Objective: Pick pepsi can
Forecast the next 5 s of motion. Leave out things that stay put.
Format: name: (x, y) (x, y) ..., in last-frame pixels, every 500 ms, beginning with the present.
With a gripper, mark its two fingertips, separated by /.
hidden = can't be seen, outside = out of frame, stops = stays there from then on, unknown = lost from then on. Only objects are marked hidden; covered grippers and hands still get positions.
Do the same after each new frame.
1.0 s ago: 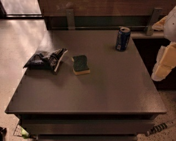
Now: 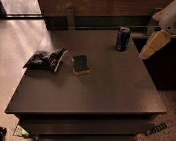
blue pepsi can: (123, 39) (123, 39) (123, 39) (123, 39) (123, 39) (123, 39) (122, 39) (122, 39) (121, 39) (120, 34) (121, 24)
robot gripper: (142, 56)/(153, 17) (133, 51)/(149, 21) (125, 45)/(144, 24) (118, 41)/(139, 28) (116, 41)/(133, 30) (114, 40)/(128, 32) (115, 39)/(125, 33) (116, 37)/(123, 33) (115, 37)/(122, 33) (114, 32)/(121, 27) (114, 22)/(122, 17)

